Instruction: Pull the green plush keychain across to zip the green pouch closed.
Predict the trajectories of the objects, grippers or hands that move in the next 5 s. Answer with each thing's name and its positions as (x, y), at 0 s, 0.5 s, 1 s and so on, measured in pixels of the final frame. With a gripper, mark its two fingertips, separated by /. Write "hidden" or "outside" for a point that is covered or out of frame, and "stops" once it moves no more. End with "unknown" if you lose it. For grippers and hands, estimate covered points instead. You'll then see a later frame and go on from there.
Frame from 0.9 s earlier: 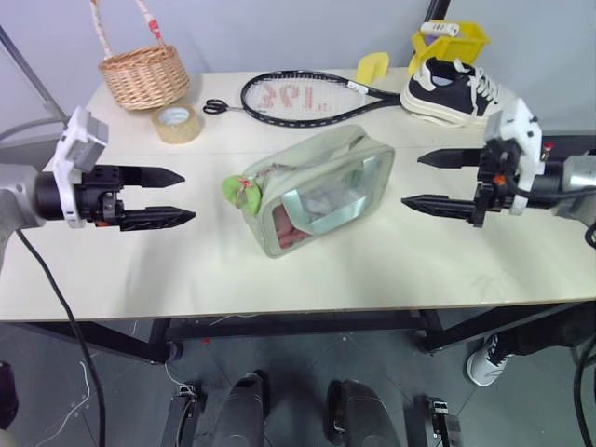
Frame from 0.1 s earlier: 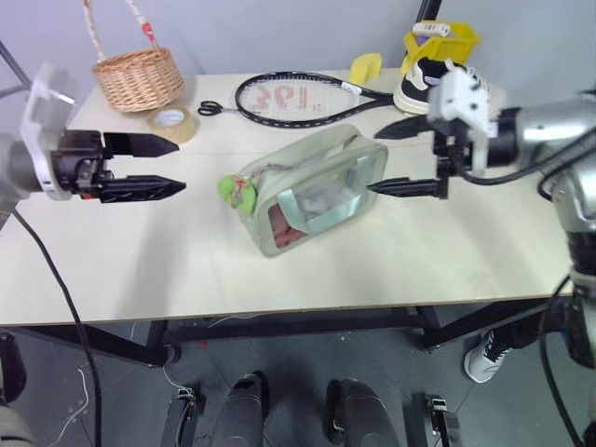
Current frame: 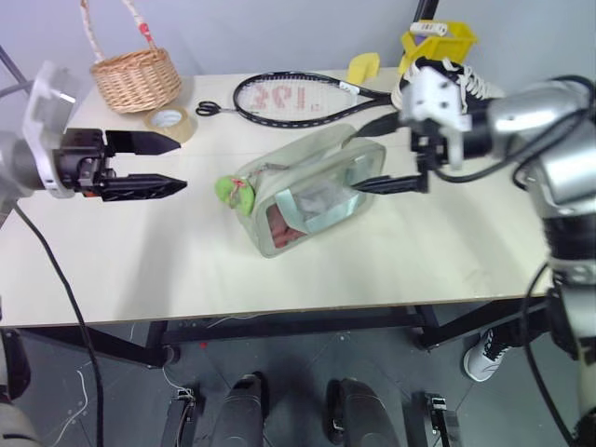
green zippered pouch: (309, 190) (309, 190) (316, 186) (312, 196) (305, 198) (302, 198) stops
green plush keychain: (236, 193) (237, 193) (234, 161) (228, 178) (223, 177) (218, 179) (217, 179) (218, 173) (217, 169) (218, 163) (256, 151)
left gripper: (181, 145)/(187, 183) (193, 162)/(197, 203) (192, 162)/(199, 203) (196, 164)/(203, 206) (195, 161)/(202, 203) (197, 162)/(203, 204) (197, 161)/(203, 203) (202, 164)/(208, 198) (217, 172)/(220, 186) (221, 167)/(223, 172) (260, 155)/(264, 160)
right gripper: (354, 136)/(350, 187) (325, 164)/(326, 181) (327, 166)/(323, 178) (323, 179)/(319, 189) (319, 182)/(313, 197) (310, 166)/(306, 213) (349, 174)/(344, 197) (364, 178)/(358, 191) (365, 181)/(356, 195) stops

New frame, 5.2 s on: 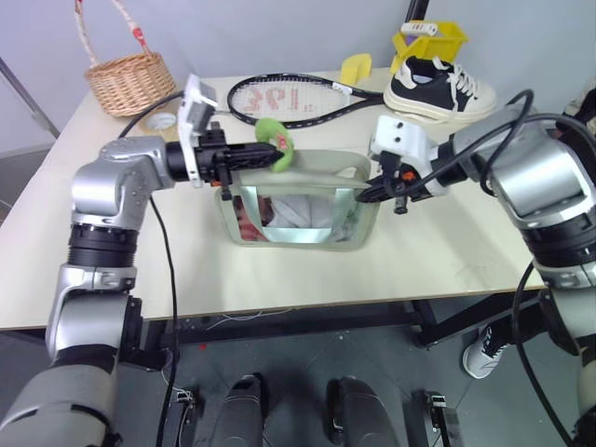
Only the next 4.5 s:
green plush keychain: (275, 145) (285, 150) (288, 151) (291, 153) (294, 148) (352, 142) (435, 139) hidden (395, 222) (386, 230)
left gripper: (280, 150)/(284, 156) (273, 165)/(277, 171) (253, 172)/(258, 179) (233, 179)/(239, 187) (236, 179)/(243, 187) (237, 180)/(244, 188) (238, 182)/(244, 189) (238, 184)/(245, 192) (231, 180)/(239, 194) (208, 160)/(220, 197)
right gripper: (365, 183)/(355, 197) (360, 176)/(351, 198) (354, 169)/(346, 199) (347, 161)/(342, 199) (313, 147)/(309, 168) (357, 143)/(354, 150) (426, 166)/(422, 171) (397, 219)/(391, 229) (412, 182)/(392, 210) (408, 162)/(390, 196)

